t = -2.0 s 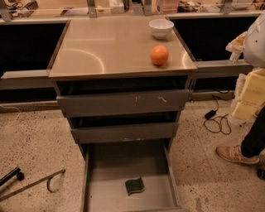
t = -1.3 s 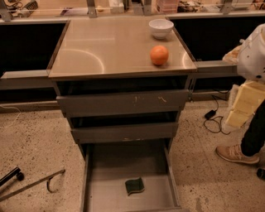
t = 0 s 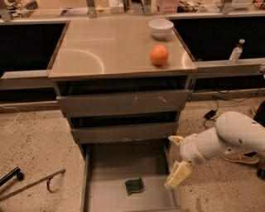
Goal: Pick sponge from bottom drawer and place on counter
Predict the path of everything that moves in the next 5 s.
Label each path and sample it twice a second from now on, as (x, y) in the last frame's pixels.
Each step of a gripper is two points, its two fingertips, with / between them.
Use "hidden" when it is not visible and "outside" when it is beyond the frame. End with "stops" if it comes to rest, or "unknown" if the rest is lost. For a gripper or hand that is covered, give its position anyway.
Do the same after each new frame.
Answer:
robot gripper: (169, 138)/(167, 187) (166, 140)/(163, 189) (160, 148)/(155, 195) (153, 160)/(144, 201) (148, 162)/(138, 201) (145, 159)/(135, 197) (142, 157)/(132, 193) (139, 159)/(130, 194) (137, 164)/(130, 198) (137, 167)/(130, 201) (137, 167)/(129, 200)

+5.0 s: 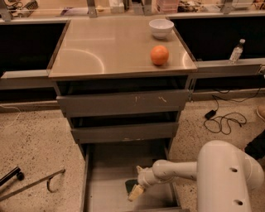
green and yellow sponge: (135, 186) (135, 186) (135, 186) (135, 186) (135, 186) (134, 187) (131, 190) (129, 182) (126, 175) (123, 168) (119, 161)
robot gripper: (137, 167)/(129, 200) (137, 167)/(129, 199) (137, 169)/(129, 200) (136, 171)/(129, 202) (137, 173)/(130, 204) (136, 175)/(129, 202) (133, 181)/(129, 197) (130, 175)/(127, 189) (127, 169)/(125, 182) (123, 161)/(122, 175) (119, 153)/(119, 168)

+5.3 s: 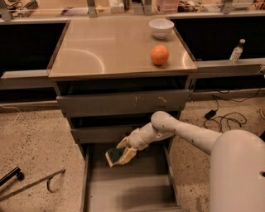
green and yellow sponge: (117, 157) (114, 145) (109, 128) (104, 115) (102, 106) (100, 91) (102, 71) (107, 40) (108, 29) (106, 28) (106, 33)
robot gripper: (117, 148)/(117, 163) (115, 136)/(114, 152) (110, 118)/(111, 136) (105, 104)/(107, 124) (103, 95)/(106, 116) (100, 79)/(104, 101) (100, 59)/(106, 80) (105, 27)/(109, 50) (107, 17)/(109, 40) (106, 17)/(107, 39) (105, 22)/(106, 43)

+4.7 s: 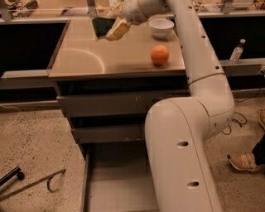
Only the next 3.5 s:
green and yellow sponge: (106, 27) (105, 35) (105, 43) (105, 53) (105, 58) stops
robot gripper: (106, 17)/(107, 39) (105, 25)/(106, 45) (105, 33)/(105, 51) (105, 42)/(104, 61) (106, 47)/(103, 66) stops

